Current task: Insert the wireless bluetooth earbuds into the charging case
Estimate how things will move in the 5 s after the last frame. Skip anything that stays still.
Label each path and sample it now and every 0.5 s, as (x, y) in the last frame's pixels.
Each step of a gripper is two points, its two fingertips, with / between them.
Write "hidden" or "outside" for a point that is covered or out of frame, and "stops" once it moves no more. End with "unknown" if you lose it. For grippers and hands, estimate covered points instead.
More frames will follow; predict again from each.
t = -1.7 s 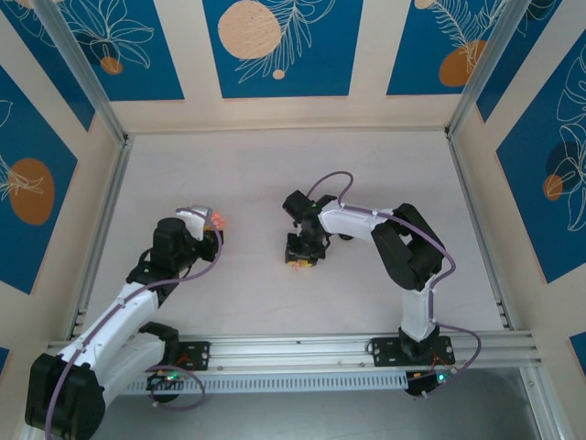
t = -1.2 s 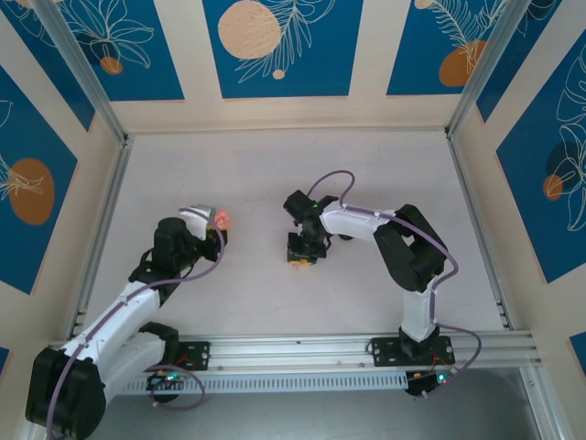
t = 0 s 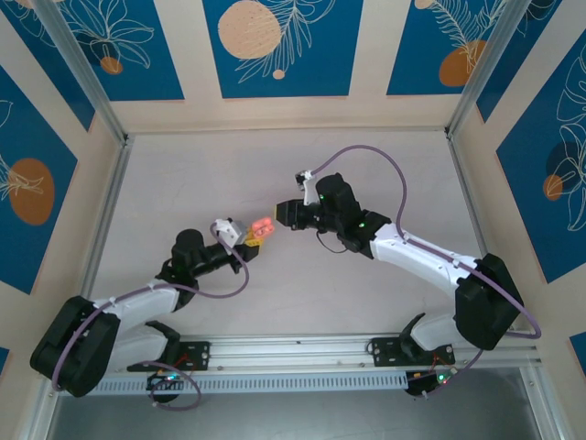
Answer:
robot's right gripper: (275, 210)/(281, 209) (267, 216)/(273, 215) (263, 221)/(272, 219) (271, 209)/(284, 204) (276, 214)/(283, 213) (274, 221)/(279, 220) (273, 220)/(276, 220) (272, 222)/(275, 222) (271, 223)/(274, 222) (270, 224)/(275, 223) (275, 221)/(279, 221)

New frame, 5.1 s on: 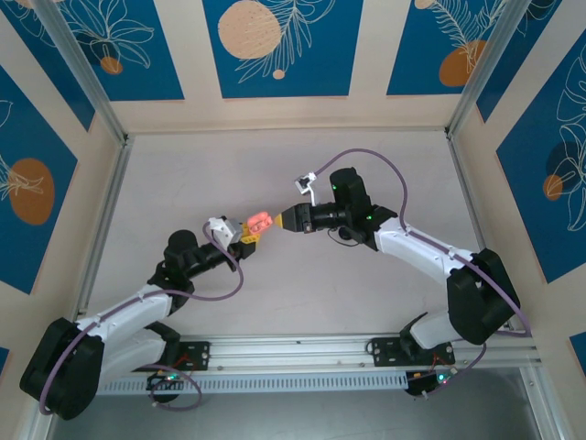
pink charging case: (259, 222) (259, 222) (258, 222) (257, 222) (257, 222) (257, 223) (260, 225) (270, 222) (279, 218) stops
pink earbud: (268, 220) (268, 220) (267, 220) (266, 220) (264, 222) (263, 224) (265, 226) (276, 224) (286, 220) (285, 221) hidden
robot's left gripper: (256, 229)/(260, 235) (256, 229)/(260, 234) (256, 229)/(260, 234) (256, 229)/(260, 235) (255, 229)/(259, 235) (255, 229)/(259, 235) (256, 231)/(260, 237) (269, 226)/(271, 233) (278, 223)/(280, 230) stops
robot's right gripper: (275, 222)/(279, 221) (274, 222)/(277, 221) (272, 222)/(274, 222) (269, 224)/(271, 223) (266, 224)/(268, 224) (267, 229)/(270, 228) (271, 220)/(274, 219) (288, 208)/(294, 201) (284, 211)/(288, 203) (283, 216)/(284, 210) (296, 214)/(297, 203)

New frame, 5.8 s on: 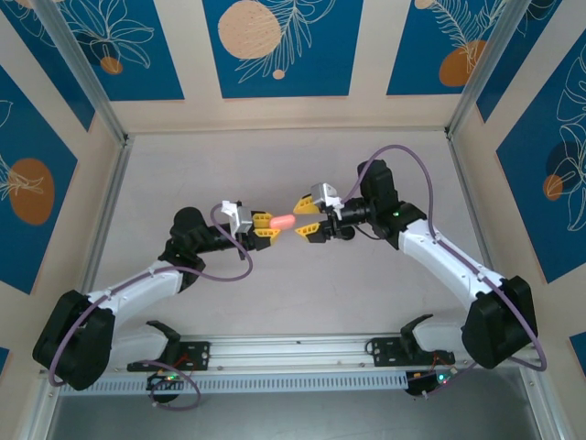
pink charging case: (282, 222) (283, 225) (284, 224) (284, 223) (288, 217) (308, 214) (322, 220) (323, 230) stops
robot's left gripper: (279, 223)/(281, 230) (280, 225)/(281, 233) (279, 222)/(282, 236) (281, 227)/(282, 234) (286, 217)/(287, 221) (308, 211)/(310, 212) (324, 223)/(328, 222) (324, 232)/(328, 231) (318, 238)/(326, 234) (295, 229)/(308, 224) (218, 188)/(247, 188)
robot's right gripper: (295, 231)/(294, 213) (289, 233)/(287, 222) (289, 233)/(288, 228) (290, 232)/(289, 224) (321, 210)/(327, 194) (352, 204)/(365, 198) (360, 217)/(373, 215) (361, 220)/(374, 218) (362, 220)/(375, 219) (361, 218)/(375, 217) (367, 207)/(392, 209)

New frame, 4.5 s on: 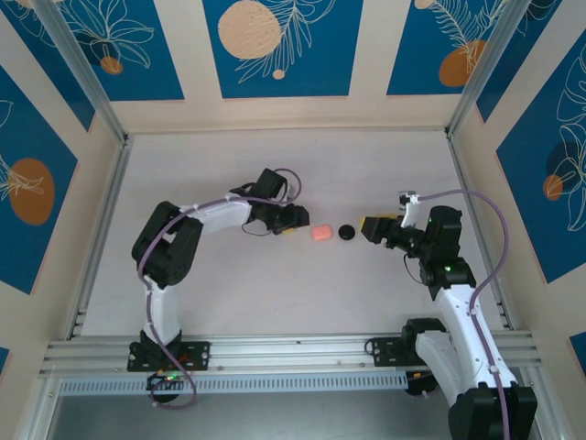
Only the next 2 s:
robot's left gripper: (295, 228)/(308, 224) (216, 188)/(245, 188) (170, 221)/(204, 223) (171, 215)/(204, 217) (170, 208)/(202, 208)
robot's right gripper: (361, 218)/(375, 217) (367, 207)/(393, 209) (378, 208)/(406, 211) (363, 212)/(390, 209) (367, 208)/(394, 205)

